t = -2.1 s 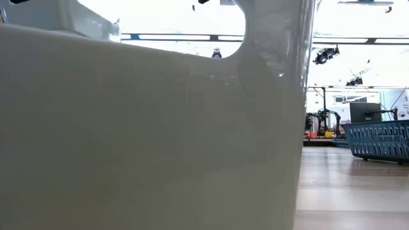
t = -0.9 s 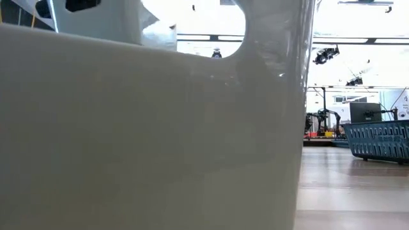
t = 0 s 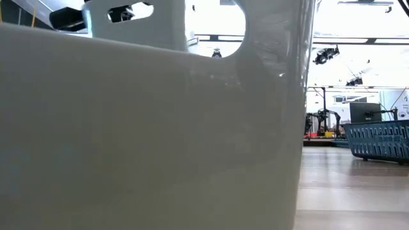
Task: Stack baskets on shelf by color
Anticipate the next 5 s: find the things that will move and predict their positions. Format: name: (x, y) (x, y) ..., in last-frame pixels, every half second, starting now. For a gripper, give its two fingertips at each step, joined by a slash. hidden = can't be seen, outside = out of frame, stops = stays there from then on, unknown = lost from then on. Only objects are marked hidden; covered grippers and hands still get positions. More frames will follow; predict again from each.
white plastic basket: (141, 36) (145, 35) (169, 20) (192, 24) (211, 32) (215, 23) (240, 3) (267, 9) (271, 29) (268, 48) (267, 59)
robot's left gripper: (127, 55)/(127, 55) (132, 55)/(132, 55) (150, 45)/(150, 45) (157, 42)/(159, 41) (153, 40)/(162, 33) (147, 6)/outside outside (145, 2)/outside (147, 8)/(151, 0) (147, 11)/(152, 4) (147, 11)/(152, 4)
robot's right gripper: outside outside/(147, 3) (172, 18)/(173, 27) (183, 29)/(183, 29) (199, 25)/(199, 25) outside outside outside outside (264, 20)/(264, 20) (259, 40)/(259, 40)

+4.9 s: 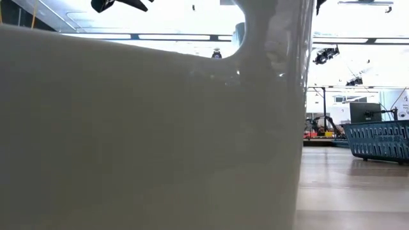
white plastic basket: (267, 57) (267, 67) (267, 71) (267, 72) hidden hidden hidden hidden hidden hidden hidden
robot's left gripper: (147, 11)/(152, 4) (147, 11)/(152, 4) (147, 11)/(152, 4) (147, 11)/(152, 4) (147, 11)/(152, 4) (147, 11)/(152, 4) (148, 10)/(151, 4) (138, 5)/outside (108, 20)/(105, 11) (88, 13)/(83, 1) (79, 6)/outside
robot's right gripper: (260, 37)/(260, 37) (259, 46)/(259, 46) (258, 52)/(258, 52) (258, 52)/(258, 52) (258, 52)/(257, 52) (259, 44)/(258, 45) (272, 39)/(272, 43) (279, 27)/(281, 34) (313, 36)/(318, 43) (376, 41)/(380, 49) outside

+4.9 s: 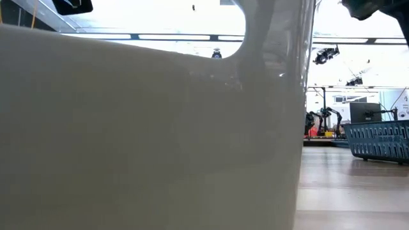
dark gray slotted basket: (385, 141) (385, 141) (385, 141) (383, 142) (326, 107) (269, 72) (221, 53) (186, 46) (171, 43) (168, 43) (166, 48)
robot's left gripper: (77, 6)/outside (85, 10)/outside (86, 15)/(85, 3) (88, 21)/(87, 10) (106, 14)/(103, 1) (128, 1)/outside (134, 1)/outside (137, 5)/outside (146, 19)/(141, 14) (152, 39)/(147, 38) (153, 47)/(151, 47)
robot's right gripper: outside outside outside outside (385, 78)/(385, 78) (316, 55)/(316, 55) (243, 49)/(243, 49) (210, 45)/(210, 45) (198, 46)/(198, 46) (194, 44)/(194, 44) (191, 42)/(191, 42)

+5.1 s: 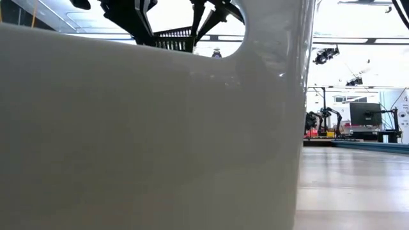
dark gray slotted basket: (165, 49) (163, 55) (160, 33) (159, 41) (158, 54) (157, 66) hidden hidden hidden hidden hidden
robot's left gripper: (152, 47)/(152, 47) (147, 47)/(147, 47) (141, 23)/(141, 23) (144, 17)/(143, 17) (153, 40)/(153, 40) (152, 51)/(152, 51) (154, 58)/(153, 58) (153, 49)/(151, 49) (156, 54)/(154, 55) (155, 59)/(154, 60) (137, 26)/(136, 21)
robot's right gripper: (190, 42)/(190, 42) (186, 36)/(196, 42) (199, 13)/(210, 20) (208, 12)/(217, 18) (214, 26)/(222, 31) (217, 31)/(225, 35) (218, 32)/(226, 36) (215, 29)/(223, 33) (214, 23)/(223, 29) (215, 23)/(223, 29) (207, 5)/(214, 15)

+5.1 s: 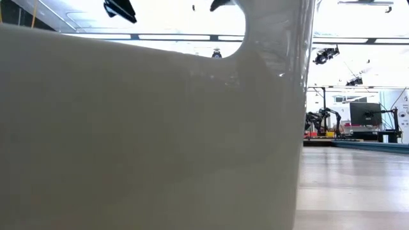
green slotted basket: hidden hidden hidden hidden hidden hidden hidden hidden (183, 31) (192, 23) (207, 16)
robot's left gripper: (134, 22)/(133, 17) (107, 22)/(103, 14) (101, 15)/(96, 5) (103, 17)/(97, 7) (103, 17)/(98, 8) (103, 17)/(98, 8) (103, 17)/(97, 8) (103, 17)/(97, 8) (103, 17)/(98, 8) (109, 23)/(106, 16) (112, 26)/(112, 21)
robot's right gripper: outside/(210, 9) outside/(199, 9) (194, 38)/(195, 47) (201, 90)/(201, 93) (198, 104)/(198, 106) (195, 126)/(195, 126) (198, 130)/(198, 130) (198, 99)/(198, 99) (196, 47)/(196, 47) (204, 2)/(204, 2) (218, 8)/(218, 8)

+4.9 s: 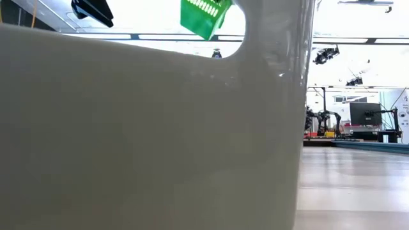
green slotted basket: (205, 11) (213, 35) (213, 57) (214, 67) (215, 68) (215, 69) hidden hidden hidden hidden hidden
robot's left gripper: (112, 26)/(112, 20) (112, 27)/(114, 21) (113, 27)/(114, 22) (113, 27)/(114, 22) (113, 27)/(114, 22) (113, 27)/(114, 22) (113, 27)/(114, 22) (111, 28)/(113, 22) (96, 39)/(96, 31) (66, 20)/(63, 7) (12, 3)/outside
robot's right gripper: (216, 2)/(216, 2) (224, 30)/(224, 30) (223, 49)/(223, 49) (223, 60)/(223, 60) (224, 61)/(224, 61) (223, 61)/(222, 60) (223, 56)/(223, 56) (226, 46)/(227, 49) (229, 27)/(232, 34) (235, 3)/(241, 12) outside

